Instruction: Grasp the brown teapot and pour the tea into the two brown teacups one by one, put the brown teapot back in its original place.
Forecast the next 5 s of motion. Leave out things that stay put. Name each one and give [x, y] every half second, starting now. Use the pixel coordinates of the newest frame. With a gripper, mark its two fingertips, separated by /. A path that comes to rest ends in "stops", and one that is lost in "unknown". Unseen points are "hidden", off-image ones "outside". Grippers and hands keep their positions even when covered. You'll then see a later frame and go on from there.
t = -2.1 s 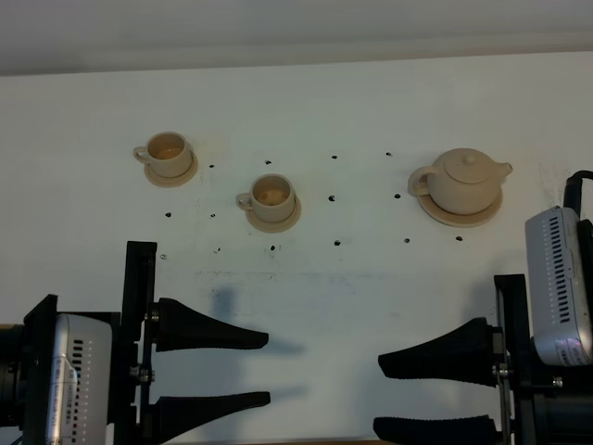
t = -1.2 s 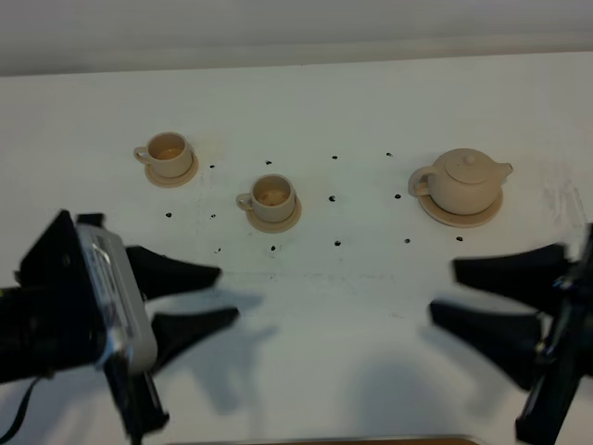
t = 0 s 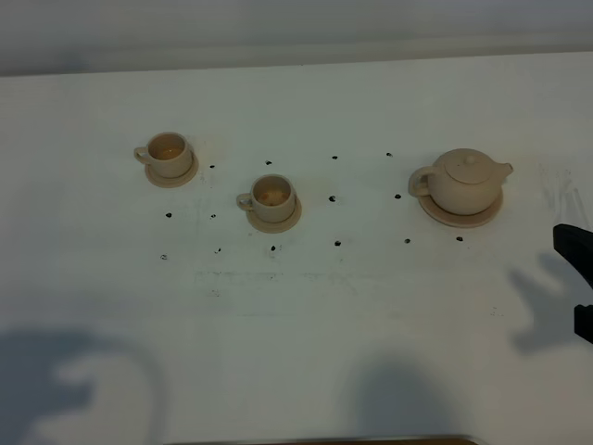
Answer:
right gripper: [555, 236]/[575, 319] [566, 233]/[589, 323] [564, 221]/[584, 306] [537, 192]/[545, 253] [519, 190]/[523, 241] [508, 188]/[513, 237] [493, 182]/[493, 225] [495, 135]/[469, 152] [472, 92]/[438, 99] [460, 103]/[427, 112] [447, 121]/[417, 130]

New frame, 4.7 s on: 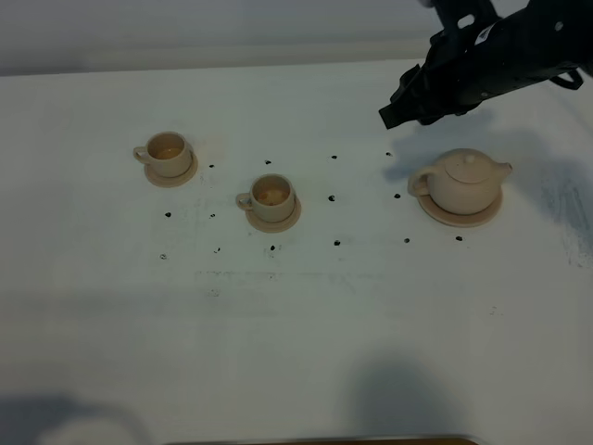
brown teapot: [462, 182] [462, 182] [462, 182] [462, 182] [462, 184] [459, 187] [457, 189] stops
large brown saucer: [461, 197] [461, 197] [461, 197] [461, 197] [459, 198] [454, 201] [451, 202] stops
right gripper: [457, 111]/[425, 121] [440, 128]/[411, 137] [431, 148]/[404, 155] [428, 168]/[405, 174] [427, 177]/[405, 184] [423, 190]/[402, 199] [421, 201]/[400, 212] [424, 209]/[403, 221] [427, 217]/[406, 230] [432, 225]/[411, 239] [443, 230]/[423, 245]

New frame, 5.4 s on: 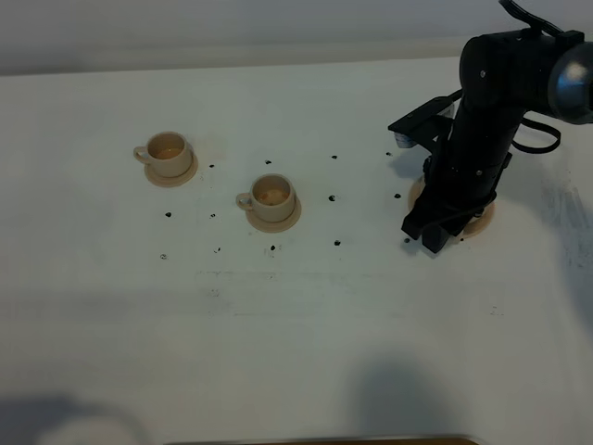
brown teapot: [456, 193] [457, 194] [458, 194] [458, 194] [458, 194] [458, 194] [458, 194] [458, 193] [455, 190] [452, 185] [448, 180]
right gripper: [455, 233]/[435, 248] [460, 225]/[438, 241] [475, 200]/[448, 213] [505, 197]/[474, 204] [500, 213]/[469, 218] [493, 212]/[463, 217] [490, 218]/[460, 223] [487, 226]/[459, 231] [485, 221]/[460, 225] [482, 210]/[463, 214] [479, 198]/[466, 203]

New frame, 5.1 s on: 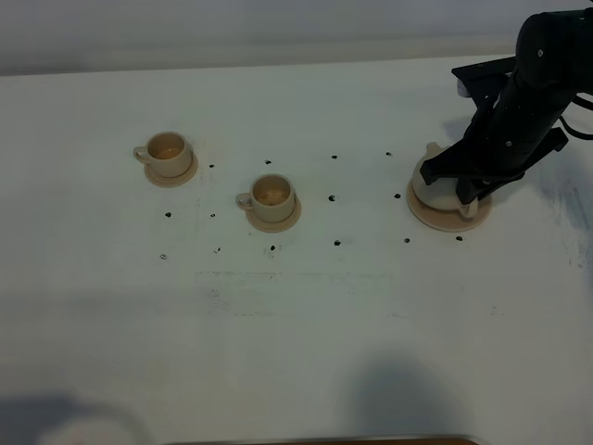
brown teapot: [448, 179] [448, 181] [449, 183] [449, 186] [449, 186] [448, 183] [448, 183] [448, 184] [448, 183] [444, 180] [438, 161]
right gripper: [479, 197]/[466, 201] [479, 202]/[466, 207] [480, 208]/[466, 213] [481, 218]/[466, 223] [482, 218]/[461, 223] [481, 213]/[462, 219] [482, 214]/[463, 219] [483, 214]/[465, 220] [484, 213]/[467, 220] [481, 207]/[467, 214] [477, 181]/[465, 188]

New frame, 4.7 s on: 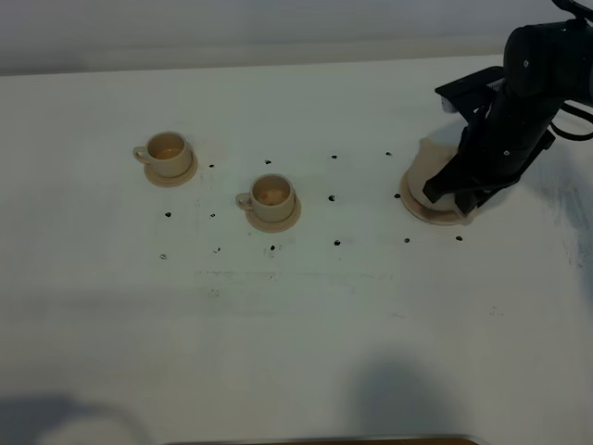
brown teapot: [442, 178] [427, 158] [381, 165] [345, 180] [329, 181] [316, 185] [310, 185] [312, 183] [310, 188] [315, 186] [317, 178]
right gripper: [479, 205]/[466, 211] [467, 177]/[455, 183] [425, 185]/[414, 190] [392, 197]/[383, 204] [379, 194]/[371, 200] [367, 193]/[360, 201] [362, 190]/[355, 198] [362, 184]/[357, 192] [359, 184]/[356, 194] [363, 179]/[361, 189] [365, 168]/[364, 178]

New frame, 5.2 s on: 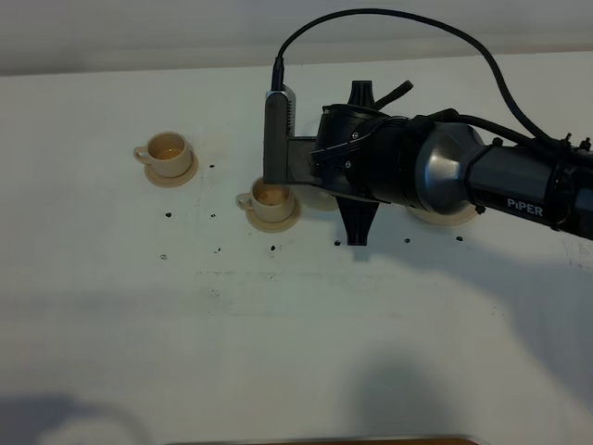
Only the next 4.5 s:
brown teapot: [318, 174] [318, 169] [320, 164] [319, 160] [319, 157] [318, 156] [317, 153] [316, 151] stops
right gripper: [365, 164]/[365, 173] [362, 156]/[363, 166] [361, 149]/[363, 158] [357, 143]/[360, 153] [357, 140]/[360, 149] [355, 137]/[359, 146] [352, 133]/[356, 142] [349, 130]/[354, 139] stops

